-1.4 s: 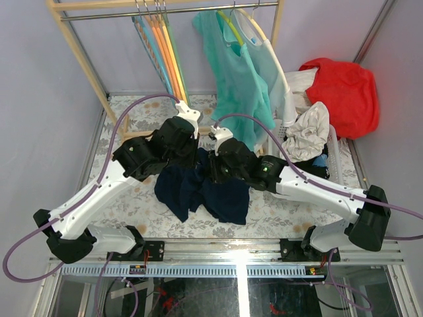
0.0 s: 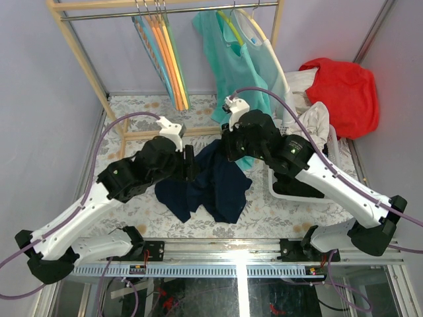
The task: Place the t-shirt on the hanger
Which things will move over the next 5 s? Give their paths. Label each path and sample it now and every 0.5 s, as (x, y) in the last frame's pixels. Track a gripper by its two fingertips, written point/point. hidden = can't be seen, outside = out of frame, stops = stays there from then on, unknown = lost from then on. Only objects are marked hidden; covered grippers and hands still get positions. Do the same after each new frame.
navy t-shirt: (206, 182) (207, 180) (207, 179) (208, 177) (209, 175) (209, 173) (210, 171) (209, 171) (207, 173) (205, 174) (203, 176)
robot's left gripper: (186, 166)/(199, 168) (189, 172)/(203, 174) (194, 175)/(208, 179) (196, 181)/(209, 184) (203, 183)/(216, 188) (212, 181)/(217, 183) (200, 162)/(200, 162) (166, 130)/(166, 130) (150, 127)/(150, 127) (177, 164)/(177, 164) (181, 171)/(193, 172)
robot's right gripper: (217, 148)/(218, 147) (224, 142)/(225, 141) (227, 140)/(228, 140) (231, 138)/(232, 138) (234, 136)/(235, 136) (235, 137)/(236, 137) (238, 138)/(239, 137) (225, 131)/(226, 131) (215, 147)/(215, 147) (222, 166)/(223, 166) (225, 161)/(226, 161)

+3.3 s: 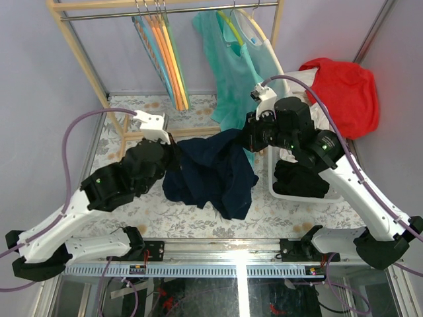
navy t-shirt: (210, 170) (208, 172) (206, 174) (204, 175) (202, 177) (200, 178) (198, 180) (195, 182) (193, 183) (191, 185) (190, 186)
robot's left gripper: (183, 147)/(183, 147) (143, 115)/(143, 115) (170, 151)/(170, 151) (180, 173)/(185, 173) (184, 174)/(199, 176) (192, 180)/(207, 184) (198, 173)/(198, 173) (150, 122)/(150, 122) (154, 140)/(154, 140) (174, 157)/(174, 157) (176, 158)/(176, 158)
robot's right gripper: (234, 138)/(235, 138) (213, 127)/(214, 127) (222, 166)/(223, 166) (223, 162)/(224, 162) (227, 160)/(228, 160) (229, 160)/(230, 159) (229, 158)/(229, 157) (203, 138)/(204, 138) (203, 154)/(203, 153) (202, 137)/(210, 131) (188, 77)/(198, 72)

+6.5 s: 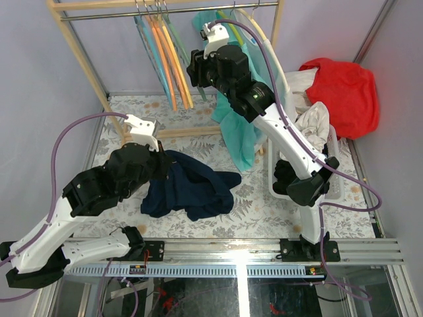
pale green hanger: (186, 59) (186, 59) (186, 59) (187, 59) (191, 59) (203, 63) (219, 74) (239, 114) (262, 167) (266, 190) (267, 187)
robot's left gripper: (173, 157)/(173, 157) (171, 155)/(171, 155) (170, 155)/(170, 155) (169, 155)/(169, 155) (167, 155)/(167, 155) (166, 155)/(166, 155) (168, 155)/(168, 155) (172, 154)/(172, 154) (183, 147)/(183, 147) (189, 144)/(189, 144) (194, 150)/(194, 150)
robot's right gripper: (187, 69)/(198, 65) (187, 63)/(197, 60) (182, 63)/(190, 61) (186, 62)/(189, 61) (189, 60)/(192, 59) (202, 54)/(205, 53) (217, 73)/(220, 72) (266, 107)/(269, 106) (315, 180)/(316, 178) (290, 196)/(291, 194) (290, 193)/(291, 191)

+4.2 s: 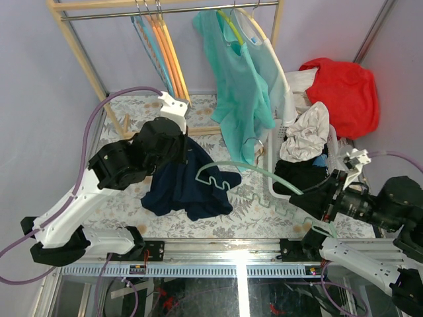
navy t-shirt: (188, 182) (190, 182) (192, 182) (192, 181) (196, 179) (204, 175) (205, 181) (202, 187) (200, 193) (201, 197) (202, 199)
pale green hanger: (266, 191) (267, 188) (267, 187) (260, 192) (255, 185) (277, 169) (270, 181) (264, 195) (266, 206) (261, 203) (256, 198)
robot's left gripper: (188, 144)/(188, 144) (191, 147)/(191, 147) (195, 149)/(195, 149) (195, 146)/(195, 146) (204, 143)/(204, 143) (212, 138)/(212, 138) (219, 149)/(220, 150) (220, 152)/(223, 153) (212, 158)/(214, 160) (196, 167)/(202, 170) (186, 184)/(194, 186)
robot's right gripper: (288, 196)/(289, 194) (294, 194)/(295, 192) (287, 195)/(289, 193) (283, 199)/(284, 197) (270, 195)/(271, 193) (314, 187)/(316, 185) (294, 200)/(295, 198) (291, 213)/(292, 210) (302, 224)/(302, 221) (275, 218)/(276, 216) (278, 210)/(279, 208)

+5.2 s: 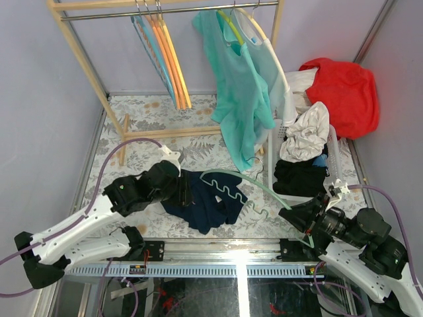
navy t-shirt: (202, 199) (201, 198) (201, 192) (200, 185) (201, 183) (202, 177) (198, 173) (194, 173) (192, 173) (188, 172) (180, 167)
pale green hanger: (256, 197) (259, 202) (259, 205) (258, 199) (261, 185) (262, 173) (256, 170) (243, 172) (229, 167) (213, 164) (209, 156)
robot's left gripper: (185, 197)/(194, 198) (195, 201)/(201, 201) (199, 177)/(199, 177) (195, 157)/(195, 157) (200, 155)/(200, 155) (205, 137)/(205, 137) (196, 127)/(196, 127) (185, 126)/(185, 126) (189, 127)/(189, 127) (193, 128)/(193, 128) (194, 128)/(194, 128)
robot's right gripper: (278, 210)/(279, 208) (281, 214)/(282, 213) (288, 221)/(288, 219) (279, 216)/(280, 214) (279, 204)/(279, 202) (289, 199)/(290, 197) (290, 200)/(290, 197) (273, 203)/(273, 199) (256, 194)/(257, 192) (234, 187)/(234, 185) (229, 178)/(229, 176)

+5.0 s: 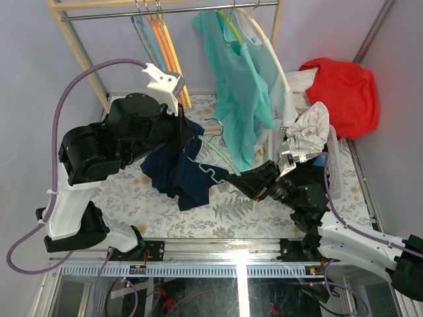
navy t-shirt: (180, 166) (169, 151) (179, 152) (189, 154) (193, 155) (194, 157) (196, 160) (196, 160) (194, 162) (193, 170) (192, 172)
pale green hanger: (209, 155) (204, 145) (218, 149) (231, 152) (235, 155) (237, 156) (238, 158) (238, 157) (233, 155) (227, 161) (225, 165)
robot's left gripper: (194, 128)/(194, 128) (185, 117)/(185, 117) (185, 107)/(185, 107) (194, 110)/(197, 111) (196, 116)/(199, 117) (202, 119)/(203, 120) (188, 117)/(191, 118) (176, 125)/(185, 126) (172, 124)/(184, 127) (174, 117)/(191, 123) (164, 126)/(180, 133)
robot's right gripper: (229, 178)/(229, 176) (224, 169)/(224, 167) (250, 173)/(249, 170) (259, 188)/(258, 185) (257, 187)/(256, 185) (257, 189)/(257, 186) (260, 191)/(259, 188) (259, 189)/(259, 187) (255, 186)/(255, 184) (251, 190)/(250, 188) (250, 194)/(250, 192)

